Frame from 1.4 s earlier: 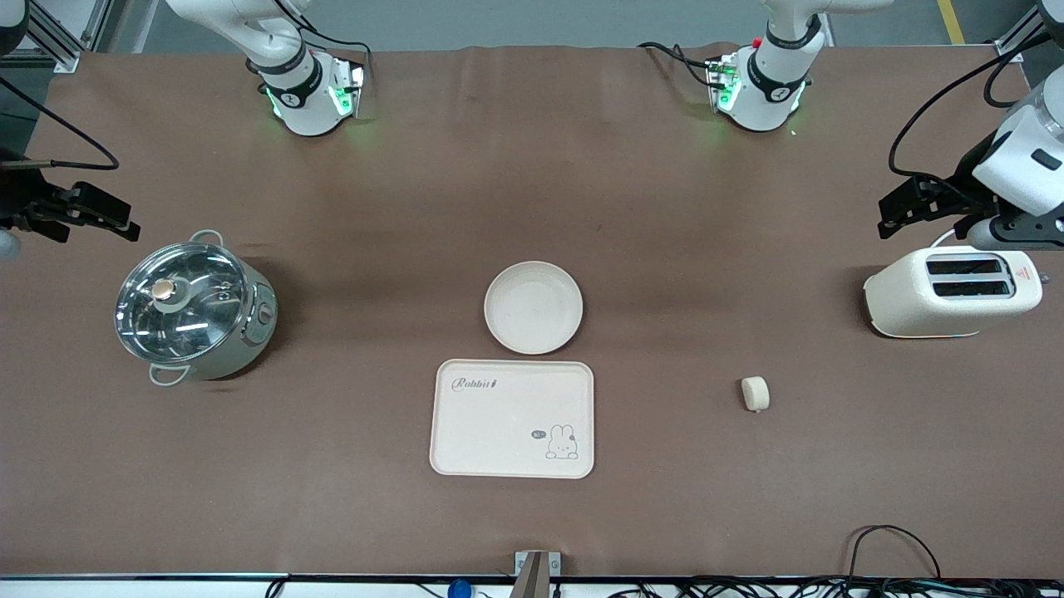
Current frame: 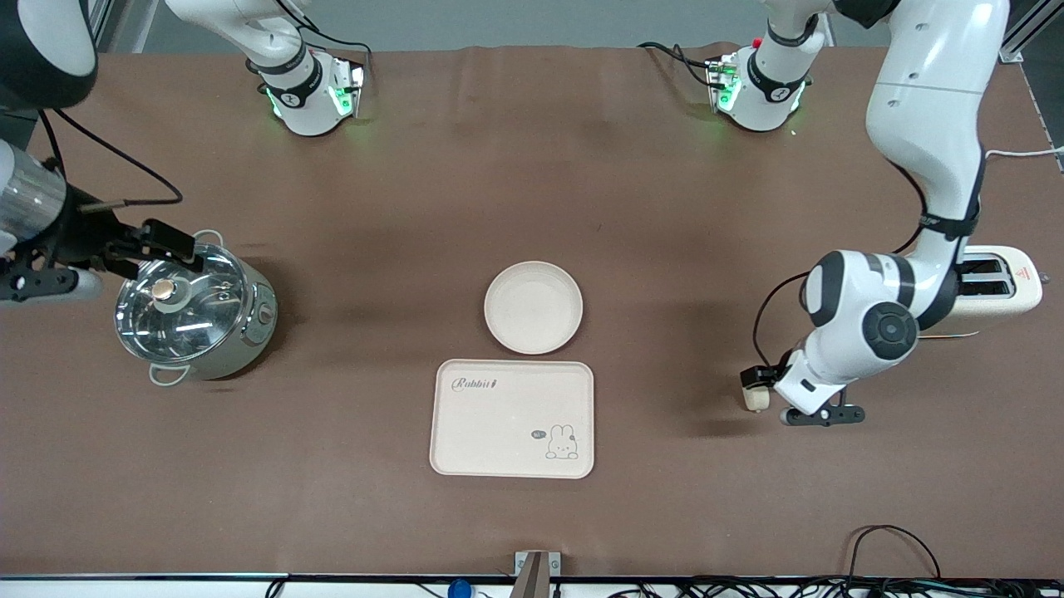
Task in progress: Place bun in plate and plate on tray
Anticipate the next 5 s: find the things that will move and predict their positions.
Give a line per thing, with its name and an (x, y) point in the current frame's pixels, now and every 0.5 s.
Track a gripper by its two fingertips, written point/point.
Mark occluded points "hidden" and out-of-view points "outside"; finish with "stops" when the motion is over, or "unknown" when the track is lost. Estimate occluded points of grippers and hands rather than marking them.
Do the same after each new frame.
small white bun: (755, 394) hidden hidden hidden hidden hidden (538, 322) stops
robot's left gripper: (749, 385)/(794, 383) (745, 393)/(773, 392) (725, 385)/(729, 385) (583, 310)/(587, 309) (530, 297)/(547, 294) (548, 320)/(593, 310) (654, 344)/(706, 339) (818, 314)/(882, 313) (862, 226)/(933, 224) (872, 235)/(945, 233) (868, 237)/(941, 236)
robot's right gripper: (140, 274)/(199, 268) (178, 301)/(235, 293) (228, 322)/(283, 312) (246, 331)/(299, 320) (261, 341)/(312, 331) (265, 340)/(316, 330) (305, 334)/(354, 323) (373, 332)/(415, 321) (410, 326)/(446, 319) (447, 317)/(478, 312) (476, 309)/(503, 304)

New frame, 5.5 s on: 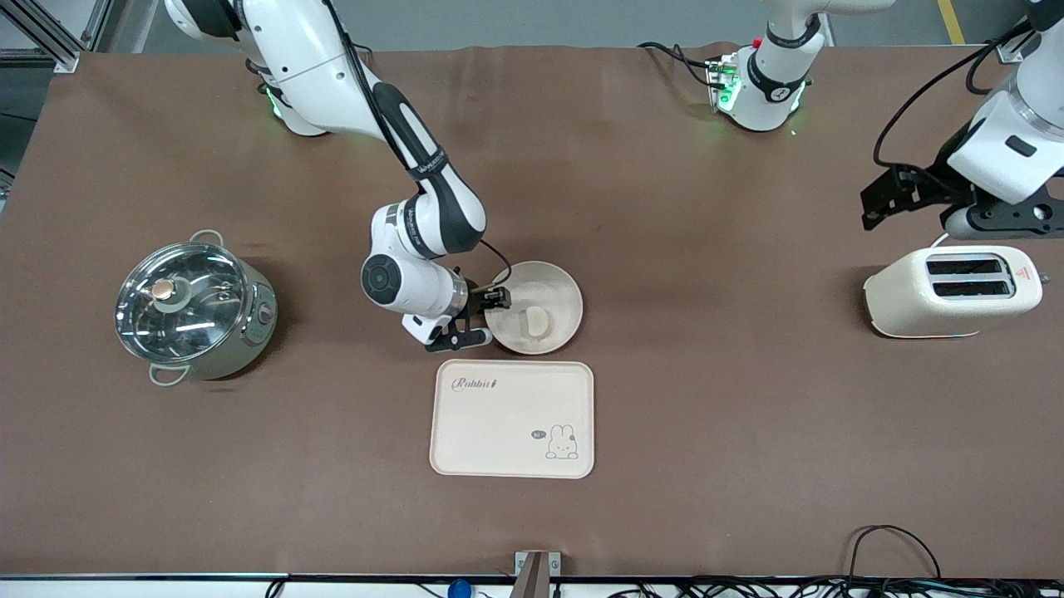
small white bun: (535, 322) (545, 320) (545, 317) (542, 321) (511, 337) (492, 362) (497, 404) (502, 425) (508, 431) stops
round cream plate: (534, 307) (540, 307) (540, 304) (537, 306) (508, 320) (491, 344) (499, 385) (505, 406) (511, 414) stops
robot's left gripper: (868, 223)/(940, 221) (868, 212)/(939, 211) (863, 225)/(934, 225) (866, 236)/(937, 239) (873, 241)/(945, 244) (872, 241)/(943, 244) (871, 240)/(942, 244) (855, 240)/(923, 244) (861, 241)/(929, 245) stops
robot's right gripper: (483, 309)/(507, 304) (494, 306)/(501, 305) (496, 306)/(497, 306) (491, 307)/(493, 306) (452, 310)/(453, 310) (439, 335)/(441, 335) (448, 380)/(450, 380) (466, 395)/(468, 395) (467, 399)/(468, 400) (469, 401)/(471, 402) (465, 401)/(477, 404)

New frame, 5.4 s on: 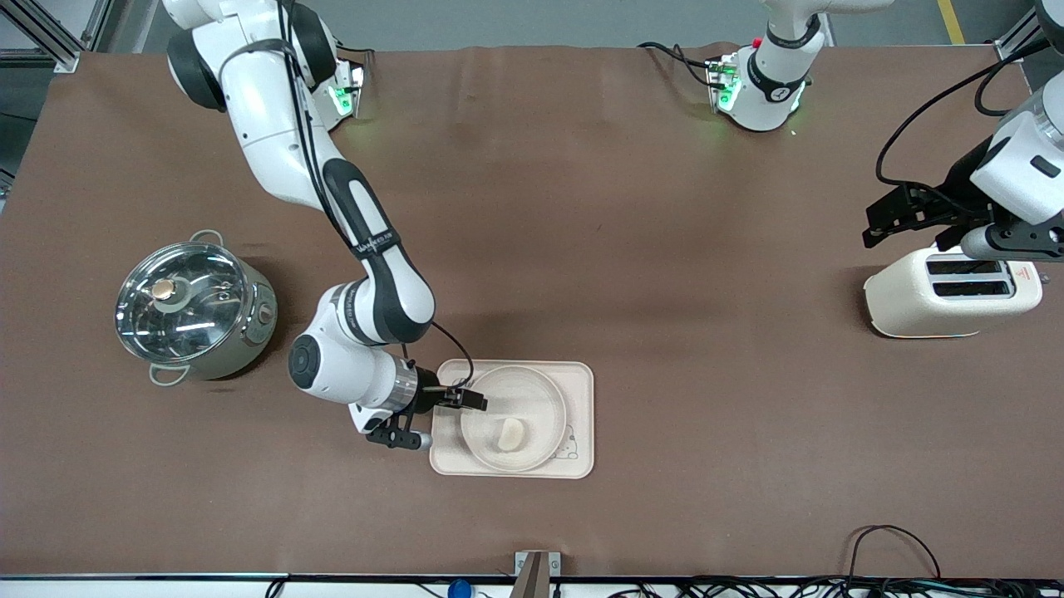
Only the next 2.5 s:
robot's right gripper: (450, 402)/(483, 405) (329, 381)/(375, 381) (174, 304)/(237, 303) (83, 258)/(148, 257) (60, 225)/(126, 223) (46, 198)/(110, 196)

